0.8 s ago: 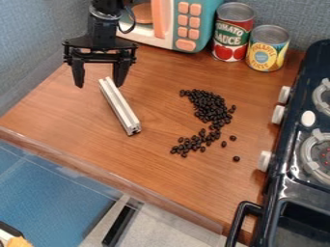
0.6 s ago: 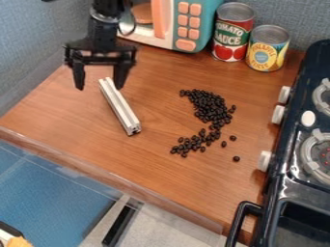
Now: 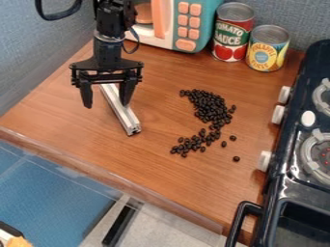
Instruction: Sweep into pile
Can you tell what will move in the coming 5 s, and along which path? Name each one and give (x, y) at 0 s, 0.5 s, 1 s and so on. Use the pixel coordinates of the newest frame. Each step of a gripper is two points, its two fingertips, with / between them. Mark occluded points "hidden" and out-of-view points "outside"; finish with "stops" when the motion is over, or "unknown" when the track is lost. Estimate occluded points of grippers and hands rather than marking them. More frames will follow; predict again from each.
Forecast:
silver aluminum bar: (120, 106) (120, 106) (120, 106) (120, 106) (120, 106) (120, 106) (120, 106) (122, 113) (126, 125) (131, 133) (137, 137)
black robot gripper: (89, 107)/(124, 105) (83, 106)/(120, 99) (82, 104)/(120, 95) (91, 102)/(128, 93) (101, 106)/(137, 97) (105, 112)/(140, 104) (109, 115)/(134, 109) (114, 122)/(132, 117) (118, 134)/(136, 129) (124, 143)/(142, 137) (131, 148)/(148, 141)

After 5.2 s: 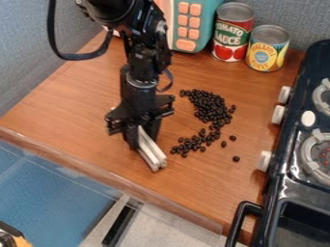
silver aluminum bar: (139, 138) (155, 149) (168, 149) (182, 139) (188, 134) (192, 131) (186, 128) (164, 127) (143, 125) (146, 140) (156, 144)
dark coffee beans: (207, 119) (207, 119) (208, 118) (211, 116) (212, 115) stops
black robot gripper: (134, 150)/(151, 142) (151, 161)/(168, 152) (166, 161)/(181, 152) (183, 152)/(195, 141) (190, 147)/(200, 135) (194, 142)/(203, 130) (187, 140)/(197, 129) (162, 140)/(177, 132) (138, 140)/(157, 135) (138, 152)/(158, 151) (145, 155)/(167, 154)

